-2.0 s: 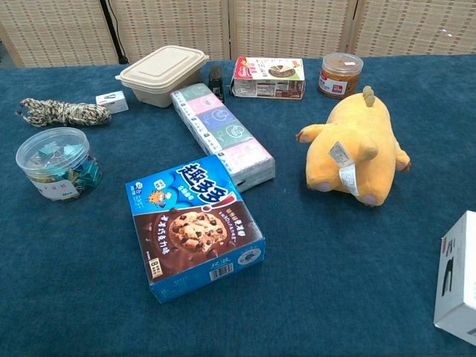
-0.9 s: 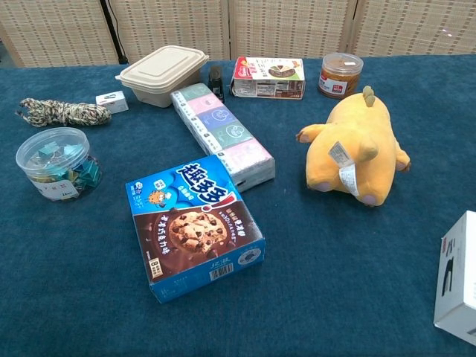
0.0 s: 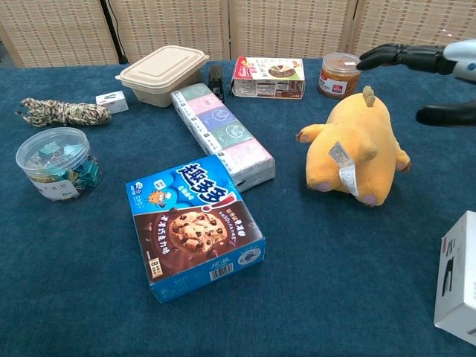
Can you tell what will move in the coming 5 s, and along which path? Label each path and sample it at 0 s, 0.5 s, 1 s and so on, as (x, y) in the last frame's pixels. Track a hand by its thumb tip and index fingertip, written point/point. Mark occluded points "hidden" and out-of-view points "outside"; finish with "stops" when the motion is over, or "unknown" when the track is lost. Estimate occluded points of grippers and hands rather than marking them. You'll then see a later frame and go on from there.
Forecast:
yellow plush dinosaur: (354, 147) (354, 147) (354, 147) (354, 148) (352, 150) (350, 153) (346, 155) (344, 155) (338, 153) (339, 151) (341, 145)
five-fingered robot hand: (418, 115)/(358, 67) (356, 108)/(312, 71) (340, 109)/(305, 78) (345, 119)/(309, 87) (345, 142)/(306, 106) (347, 177)/(302, 127) (345, 207)/(291, 146) (340, 237)/(280, 166) (330, 260)/(265, 182) (331, 267)/(261, 186) (325, 246)/(254, 163)

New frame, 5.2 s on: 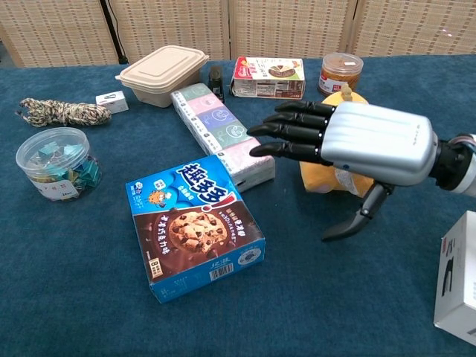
yellow plush dinosaur: (342, 143) (350, 145) (351, 148) (351, 152) (349, 153) (349, 152) (350, 152) (348, 149) (347, 144) stops
five-fingered robot hand: (323, 238)/(251, 153) (326, 172)/(271, 108) (334, 160)/(288, 110) (338, 189)/(286, 136) (343, 224)/(280, 161) (348, 249)/(276, 177) (351, 267)/(274, 188) (348, 277)/(269, 196) (346, 281)/(263, 192) (358, 240)/(277, 139) outside

